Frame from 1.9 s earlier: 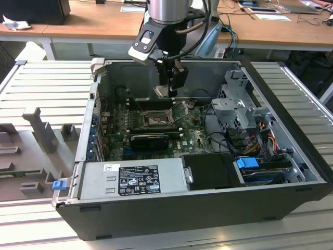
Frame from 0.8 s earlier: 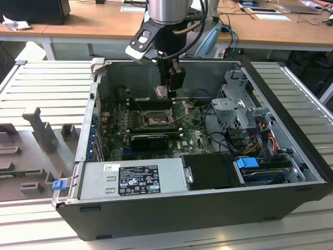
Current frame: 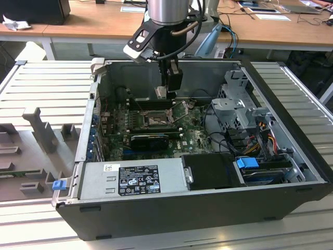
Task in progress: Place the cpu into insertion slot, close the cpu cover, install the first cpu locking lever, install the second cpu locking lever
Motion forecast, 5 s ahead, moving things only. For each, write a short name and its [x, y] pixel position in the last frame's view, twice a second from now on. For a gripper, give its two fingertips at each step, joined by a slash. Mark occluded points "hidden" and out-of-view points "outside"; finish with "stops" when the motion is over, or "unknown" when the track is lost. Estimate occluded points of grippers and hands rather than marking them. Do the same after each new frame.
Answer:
silver CPU chip: [164, 92] [164, 92] [164, 92] [164, 93] [164, 94] [164, 96] [164, 98] [163, 100] [163, 101] stops
gripper: [170, 99]/[166, 88] [170, 99]/[166, 88] [170, 99]/[167, 88] [170, 100]/[167, 89] [170, 100]/[167, 89] [169, 103]/[167, 92] [169, 105]/[166, 94] [169, 107]/[166, 96] [169, 108]/[166, 97] [169, 109]/[166, 98] [168, 111]/[166, 99]

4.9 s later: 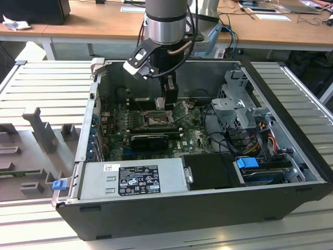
silver CPU chip: [163, 103] [163, 105] [163, 106] [163, 107] [163, 109] [162, 111] [162, 111] [160, 112] [158, 113] stops
gripper: [168, 110]/[166, 99] [168, 112]/[166, 101] [168, 113]/[166, 102] [168, 114]/[165, 103] [167, 116]/[165, 105] [167, 118]/[165, 106] [166, 119]/[164, 108] [164, 119]/[163, 108] [161, 120]/[159, 109] [159, 121]/[158, 111] [159, 123]/[158, 112]

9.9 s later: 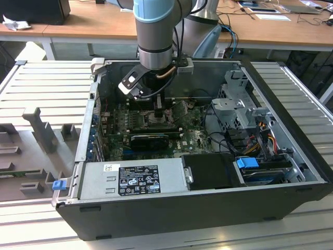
gripper: [159, 117]/[159, 117] [159, 117]/[159, 117] [159, 117]/[159, 117] [160, 117]/[160, 117] [161, 117]/[161, 117] [161, 115]/[161, 115] [161, 113]/[161, 113] [163, 112]/[163, 112] [163, 109]/[163, 109] [165, 109]/[165, 109] [165, 107]/[165, 106]

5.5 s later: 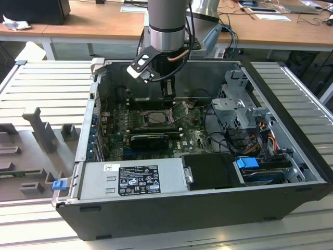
gripper: [167, 106]/[167, 106] [168, 105]/[167, 105] [170, 105]/[170, 105] [172, 105]/[172, 105] [174, 105]/[174, 105] [177, 105]/[177, 105] [180, 105]/[180, 104] [181, 105]/[181, 105] [183, 105]/[183, 105] [186, 106]/[186, 106] [188, 106]/[188, 106]

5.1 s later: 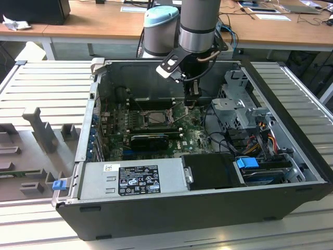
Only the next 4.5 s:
metal CPU socket cover: [178, 111] [178, 111] [178, 111] [178, 111] [178, 111] [177, 111] [173, 111] [169, 111] [165, 111] [163, 111]
gripper: [188, 106]/[188, 106] [191, 106]/[191, 106] [193, 107]/[193, 106] [194, 108]/[194, 108] [191, 108]/[191, 108] [188, 109]/[188, 108] [187, 109]/[187, 108] [182, 109]/[182, 109] [175, 109]/[175, 109] [172, 109]/[172, 109]

